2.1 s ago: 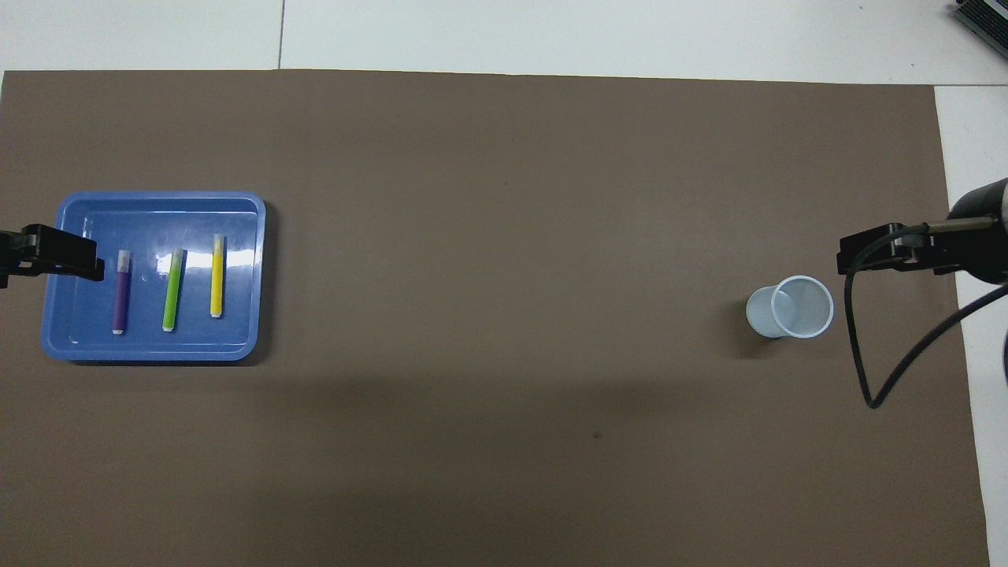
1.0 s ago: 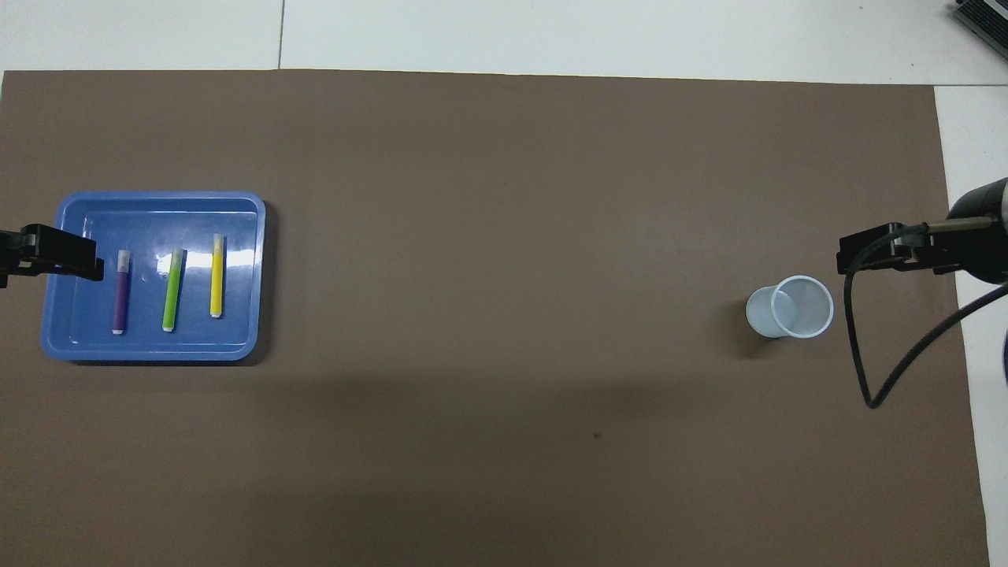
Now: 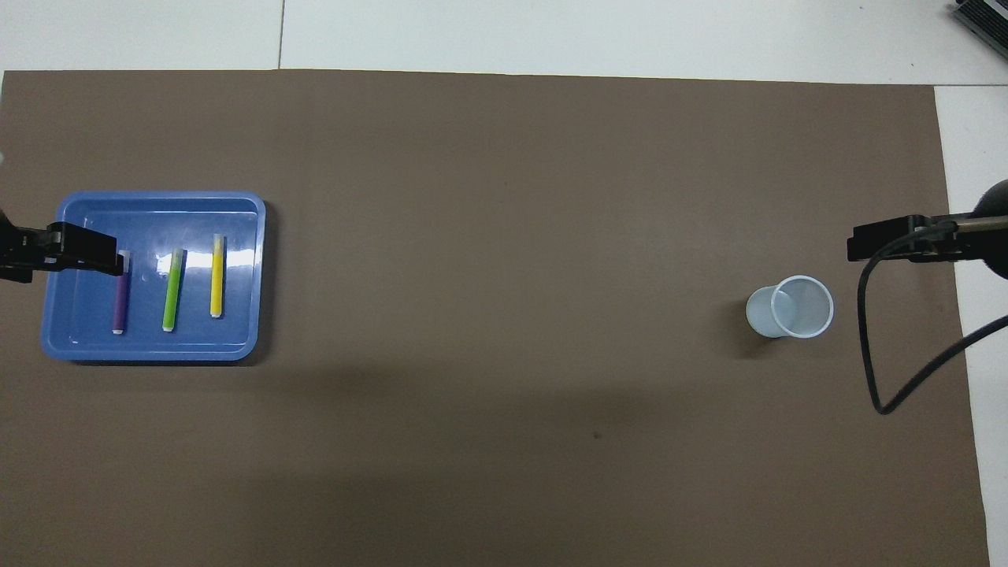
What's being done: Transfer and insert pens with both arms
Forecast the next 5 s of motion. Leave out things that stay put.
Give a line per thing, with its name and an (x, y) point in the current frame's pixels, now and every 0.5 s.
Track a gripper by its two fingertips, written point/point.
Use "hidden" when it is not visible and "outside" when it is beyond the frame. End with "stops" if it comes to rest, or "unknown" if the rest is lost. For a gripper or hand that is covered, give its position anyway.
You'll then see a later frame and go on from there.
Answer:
yellow pen: (217, 276) (217, 276) (217, 276) (217, 276) (217, 276) (217, 276) (217, 276) (220, 276) (224, 266) (231, 251) (263, 237)
robot's left gripper: (113, 264)/(27, 272) (146, 262)/(67, 269) (179, 251)/(109, 257) (199, 245)/(136, 251) (221, 249)/(164, 255) (236, 267)/(186, 271) (234, 267)/(205, 269) (225, 267)/(215, 268) (228, 263)/(218, 264) (225, 232)/(216, 237) (250, 207)/(244, 217)
robot's right gripper: (951, 249)/(856, 249) (941, 248)/(848, 252) (915, 253)/(828, 256) (868, 261)/(789, 253) (807, 264)/(735, 243) (773, 280)/(705, 251) (733, 283)/(669, 245) (725, 288)/(663, 246) (718, 286)/(659, 240) (709, 282)/(653, 233) (667, 267)/(621, 204)

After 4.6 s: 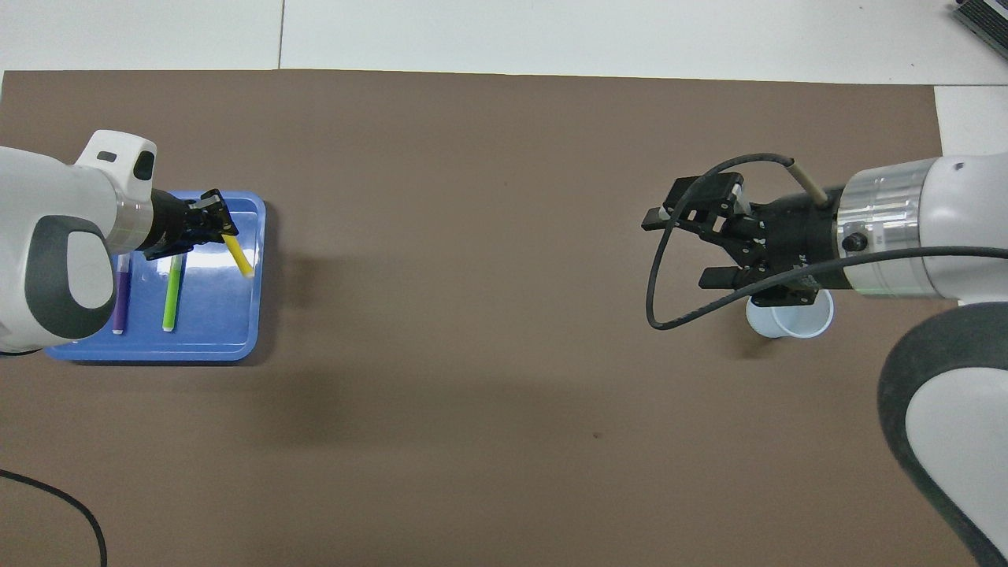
yellow pen: (233, 247) (275, 232) (320, 234) (368, 271) (369, 263) stops
robot's left gripper: (232, 226)/(224, 232) (255, 202)/(249, 212) (311, 219)/(308, 232) (356, 258)/(355, 273) (352, 256)/(354, 270) stops
robot's right gripper: (700, 275)/(648, 220) (650, 260)/(608, 195) (585, 238)/(545, 173) (509, 234)/(473, 166) (457, 274)/(413, 216) (439, 290)/(403, 248) (434, 285)/(400, 244) (418, 271)/(383, 228) (397, 274)/(365, 238) (395, 269)/(369, 240) (390, 258)/(379, 244)

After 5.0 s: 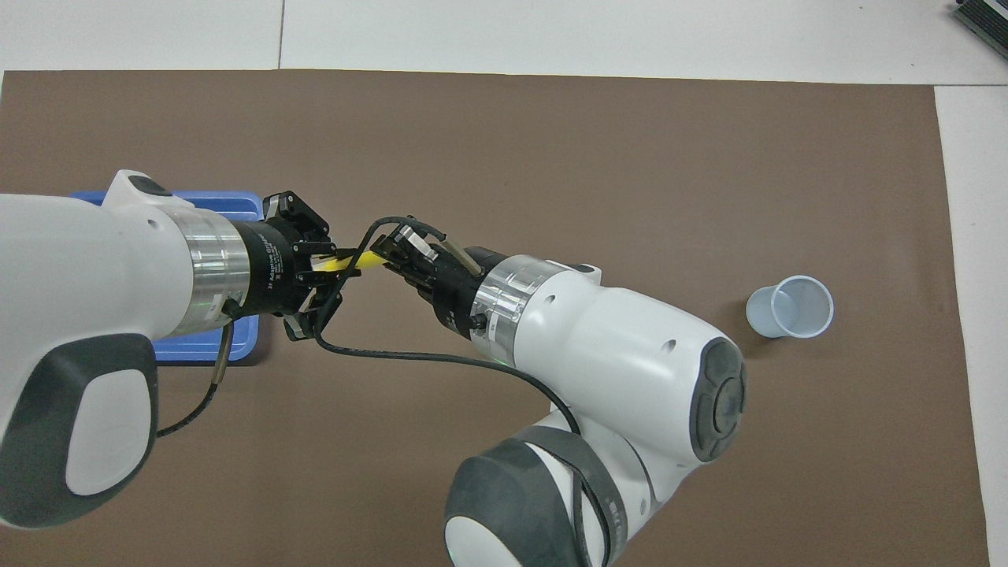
yellow pen: (364, 260) (364, 260) (358, 260) (432, 270) (583, 285) (753, 293) (789, 282) (816, 271) (810, 271) (801, 283) (795, 296)
robot's left gripper: (347, 253)/(350, 268) (348, 254)/(350, 268) (335, 230)/(348, 288) (324, 217)/(334, 294) (259, 237)/(230, 301) (190, 270)/(140, 307) (160, 289)/(105, 311) (161, 278)/(110, 291) (158, 271)/(110, 280) (175, 266)/(135, 273) (183, 270)/(143, 277)
robot's right gripper: (391, 258)/(379, 244) (389, 256)/(380, 245) (391, 254)/(382, 244) (451, 258)/(440, 250) (597, 266)/(584, 263) (762, 266)/(749, 269) (828, 257)/(816, 262) (823, 246)/(811, 252) (816, 245)/(804, 251) (809, 265)/(797, 271) (835, 265)/(793, 285)

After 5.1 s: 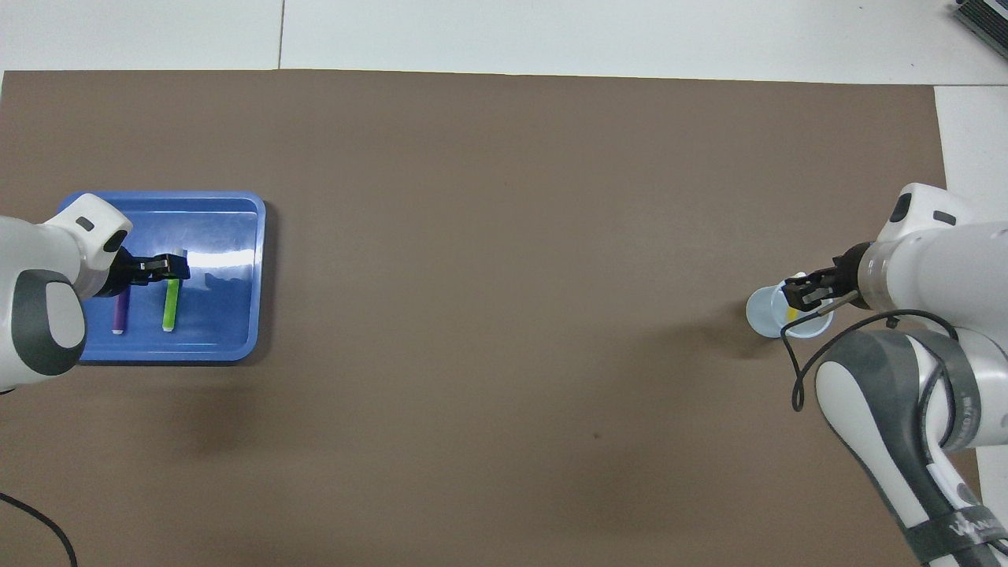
green pen: (173, 290) (173, 290) (174, 290) (180, 289) (185, 283) (204, 262) (244, 244) (285, 234) (297, 249) (305, 266) (306, 267)
robot's left gripper: (184, 271)/(144, 277) (190, 274)/(154, 280) (177, 273)/(168, 274) (180, 273)/(170, 275) (188, 263)/(178, 266) (202, 237)/(194, 245) (218, 222)/(214, 235) (271, 225)/(271, 239) (295, 244)/(297, 258) (294, 257)/(295, 272) (296, 259)/(297, 273)
robot's right gripper: (839, 264)/(792, 286) (845, 251)/(776, 278) (771, 269)/(706, 267) (682, 270)/(625, 241) (631, 274)/(583, 229) (568, 269)/(532, 210) (514, 269)/(478, 214) (455, 282)/(417, 230) (392, 287)/(347, 236) (370, 280)/(329, 236) (347, 273)/(315, 240)

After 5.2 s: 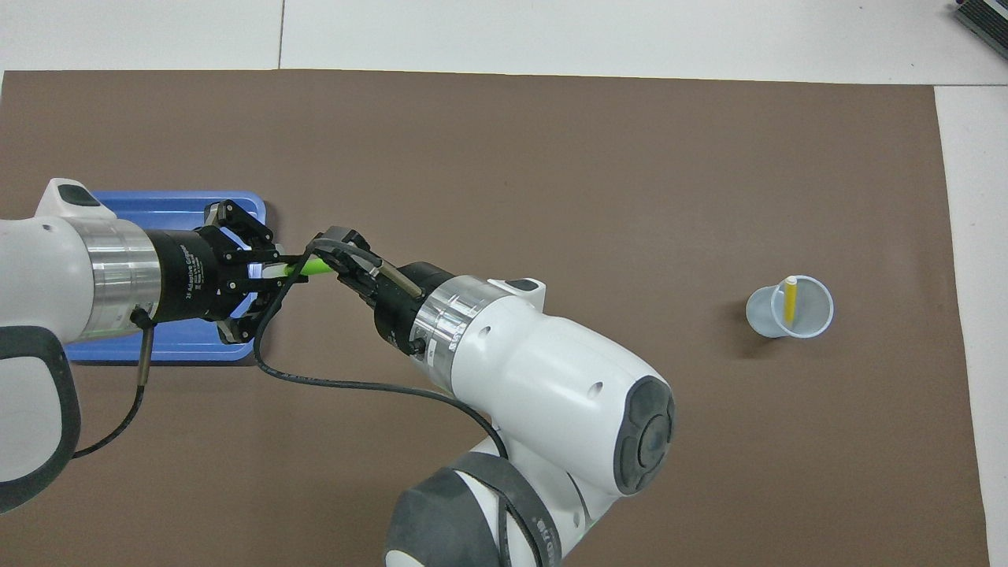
green pen: (306, 268) (303, 265) (302, 265) (317, 262) (406, 274) (492, 287) (666, 294) (809, 291) (835, 267) (803, 278) (789, 297)
robot's left gripper: (297, 259)/(298, 273) (293, 256)/(295, 271) (292, 255)/(295, 271) (283, 229)/(293, 298) (269, 222)/(270, 304) (213, 268)/(174, 330) (142, 311)/(82, 343) (128, 307)/(69, 326) (125, 293)/(66, 303) (137, 293)/(81, 298) (139, 294)/(94, 297)
robot's right gripper: (345, 270)/(317, 243) (342, 260)/(330, 248) (343, 259)/(333, 249) (355, 254)/(344, 243) (436, 263)/(425, 257) (541, 269)/(529, 265) (694, 277)/(681, 278) (824, 267)/(811, 274) (842, 237)/(830, 245) (812, 262)/(800, 268) (824, 263)/(789, 282)

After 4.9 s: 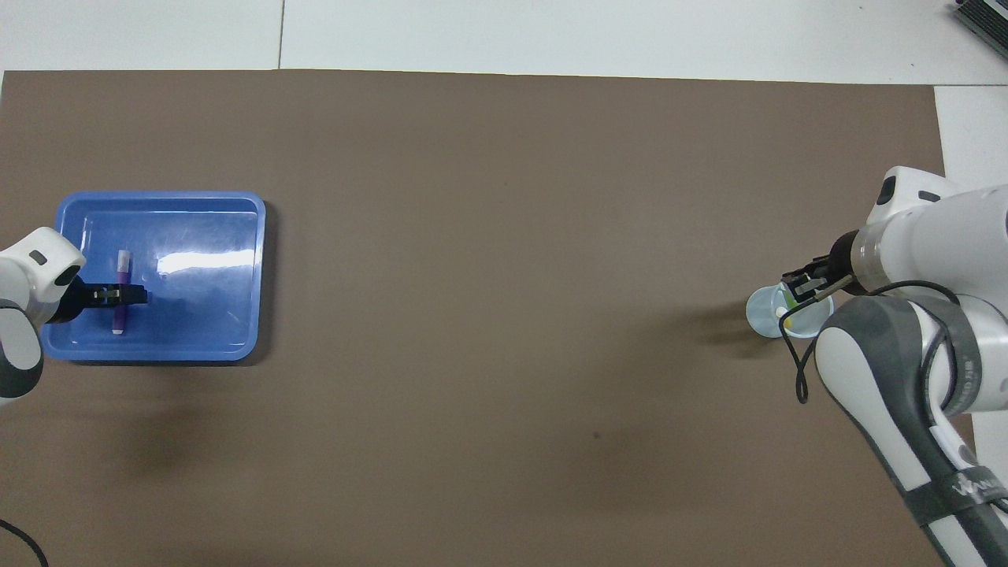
purple pen: (121, 293) (124, 292) (131, 289) (143, 278) (160, 261) (197, 241) (226, 238) (286, 238) (305, 247) (317, 257) (321, 261)
robot's left gripper: (139, 295)/(93, 298) (125, 291)/(116, 292) (127, 290)/(117, 291) (147, 276)/(137, 279) (168, 249)/(160, 257) (198, 229)/(195, 241) (260, 232)/(260, 246) (286, 230)/(290, 243) (306, 241)/(310, 255) (321, 251)/(324, 265) (319, 253)/(323, 267)
robot's right gripper: (817, 266)/(791, 280) (839, 251)/(778, 283) (754, 257)/(690, 268) (665, 257)/(605, 244) (603, 258)/(553, 223) (569, 256)/(522, 217) (500, 271)/(453, 231) (436, 301)/(383, 262) (393, 306)/(336, 263) (379, 274)/(323, 228) (370, 268)/(329, 236)

